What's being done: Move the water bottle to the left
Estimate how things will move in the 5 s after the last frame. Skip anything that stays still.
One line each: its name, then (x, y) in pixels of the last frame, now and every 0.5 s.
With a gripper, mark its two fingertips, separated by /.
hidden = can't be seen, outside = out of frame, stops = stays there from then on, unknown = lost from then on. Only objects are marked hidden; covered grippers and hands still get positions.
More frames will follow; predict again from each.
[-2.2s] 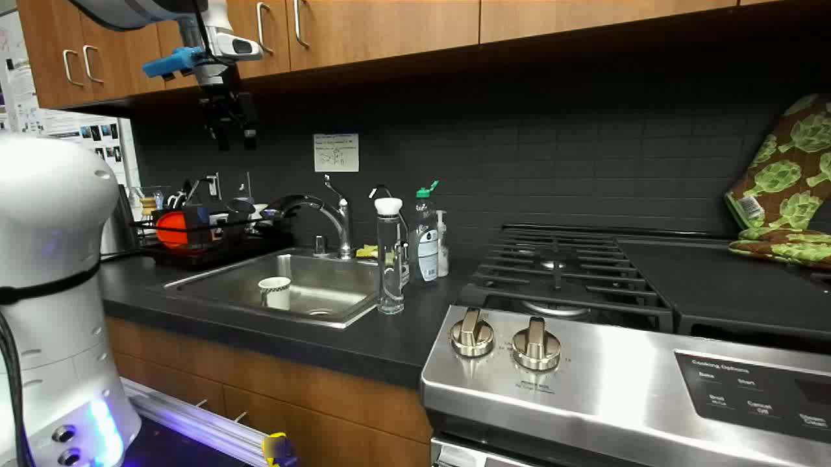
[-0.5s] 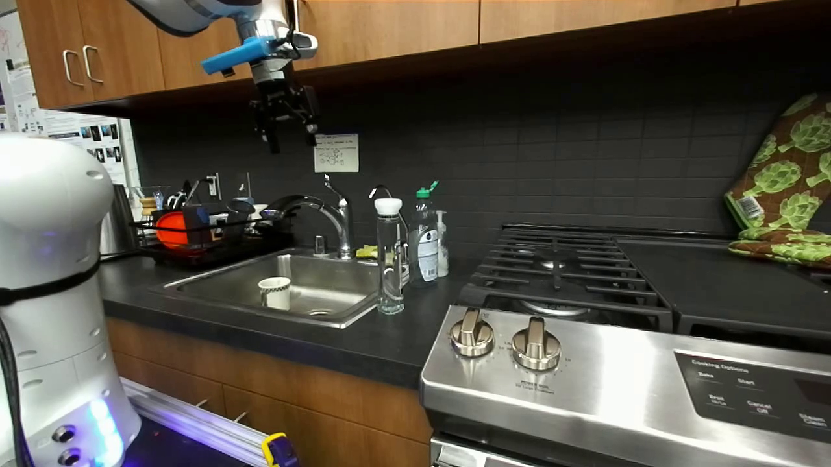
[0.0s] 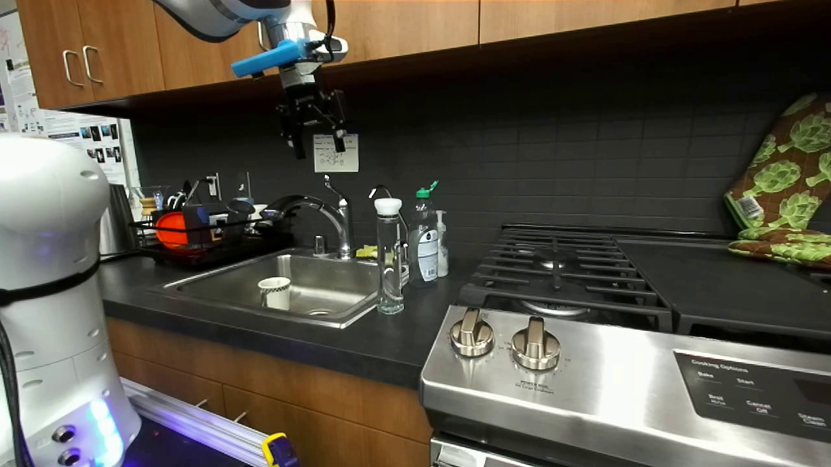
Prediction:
gripper: (341, 154)/(304, 161) (368, 156)/(329, 164) (384, 162)/(342, 170) (392, 171)/(350, 178) (399, 183)/(356, 190) (404, 193)/(360, 199) (406, 197)/(363, 202) (410, 204)/(367, 210) (408, 215)/(374, 220) stops

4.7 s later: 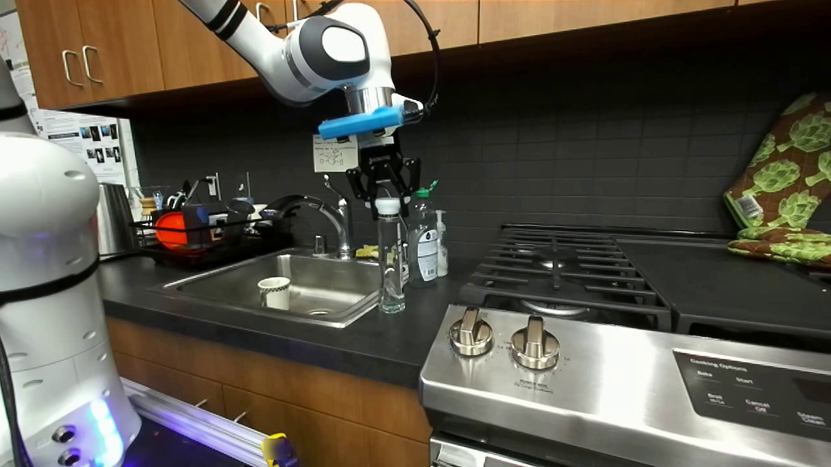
clear water bottle with white cap: (391, 256) (385, 242) (361, 230) (331, 222) (301, 215) (274, 214) (243, 215) (212, 217) (183, 219) (168, 218) (159, 218)
gripper: (405, 218)/(379, 221) (398, 207)/(373, 210) (373, 194)/(349, 199) (343, 188)/(320, 192) (312, 181)/(288, 184) (286, 181)/(262, 183) (257, 182)/(232, 185) (222, 183)/(196, 186) (192, 186)/(166, 190) (177, 185)/(150, 189) (172, 186)/(145, 189)

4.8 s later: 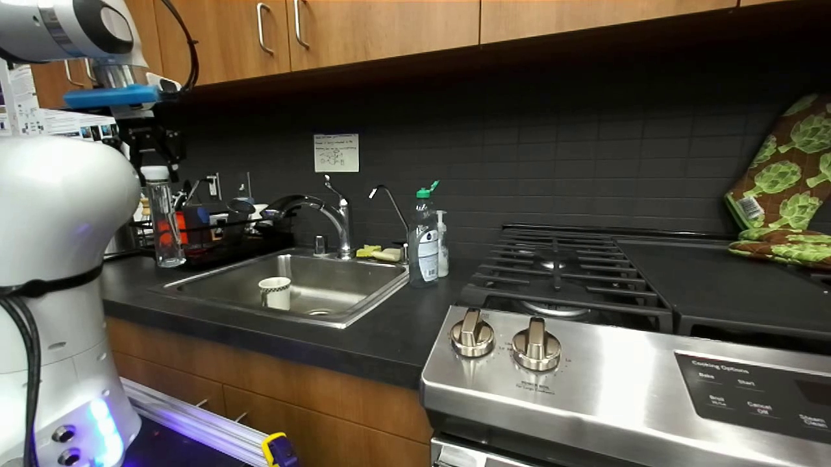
clear water bottle with white cap: (164, 217) (153, 220) (142, 219) (129, 222) (131, 227) (134, 232) (140, 238) stops
gripper: (174, 184)/(147, 188) (164, 187)/(137, 191) (154, 188)/(126, 191) (141, 191)/(113, 194) (140, 197)/(112, 200) (146, 203)/(119, 206) (151, 211)/(125, 214) (154, 210)/(127, 214) (161, 199)/(119, 205) (161, 195)/(119, 201) (159, 187)/(117, 193)

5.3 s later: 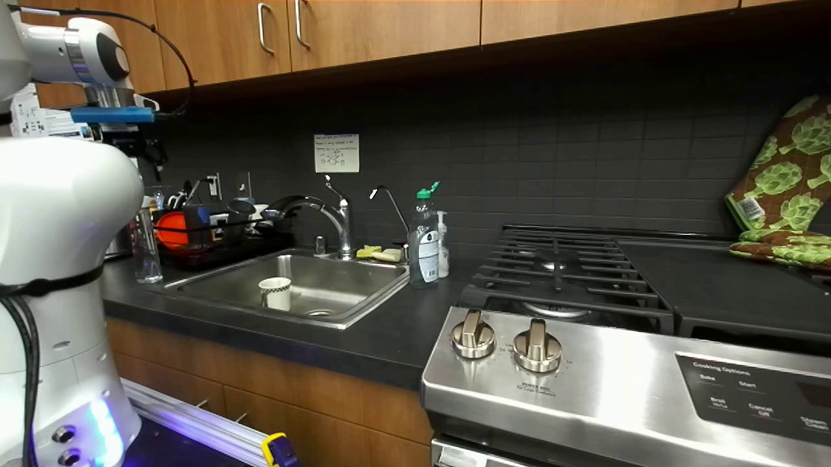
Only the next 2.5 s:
gripper: (157, 182)/(114, 186) (164, 175)/(121, 176) (177, 163)/(136, 164) (189, 157)/(149, 159) (200, 155)/(162, 157) (211, 155)/(174, 157)

